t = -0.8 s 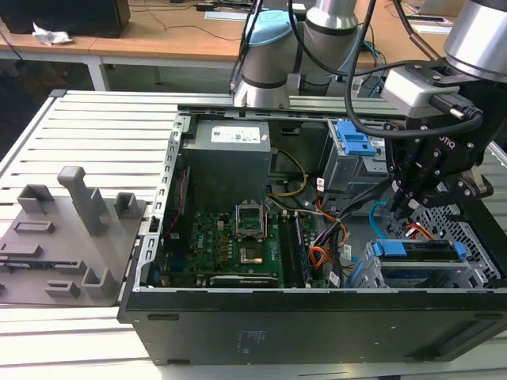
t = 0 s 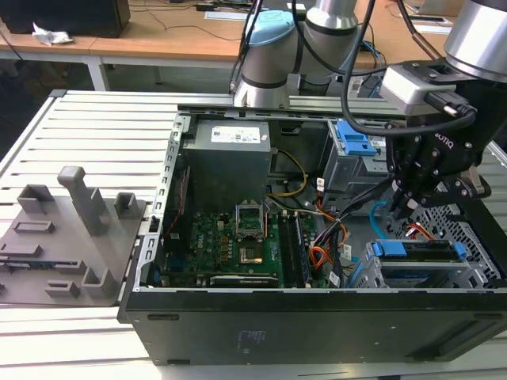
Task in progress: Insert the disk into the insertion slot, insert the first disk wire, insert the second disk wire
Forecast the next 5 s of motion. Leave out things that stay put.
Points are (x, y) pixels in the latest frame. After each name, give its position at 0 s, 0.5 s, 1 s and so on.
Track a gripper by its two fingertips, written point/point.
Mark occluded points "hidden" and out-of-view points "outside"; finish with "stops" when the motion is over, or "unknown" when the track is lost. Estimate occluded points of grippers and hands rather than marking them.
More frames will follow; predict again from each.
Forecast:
blue disk data cable: (376, 223) (377, 224) (377, 224) (378, 225) (379, 226) (380, 226) (381, 227) (383, 228) (384, 228) (385, 228) (388, 228)
gripper: (397, 210)/(400, 214) (396, 210)/(399, 213) (398, 214)/(401, 218) (399, 219)/(402, 223) (403, 223)/(406, 227) (406, 224)/(408, 228) (409, 231)/(412, 235) (410, 234)/(413, 238) (410, 234)/(413, 238) (411, 234)/(414, 238) (416, 236)/(418, 240)

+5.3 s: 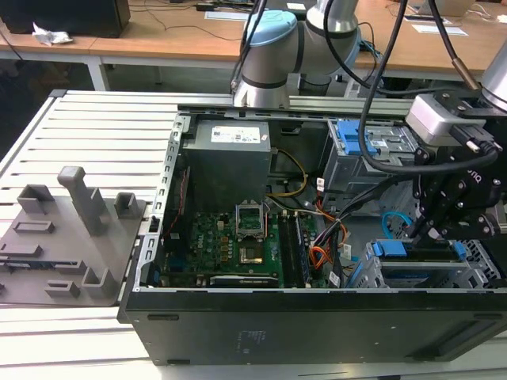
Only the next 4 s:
gripper: (419, 236)/(421, 240) (420, 237)/(423, 241) (421, 236)/(423, 240) (420, 236)/(423, 240) (422, 241)/(424, 245) (421, 241)/(424, 245) (422, 241)/(424, 245) (426, 232)/(431, 241) (431, 225)/(436, 233)

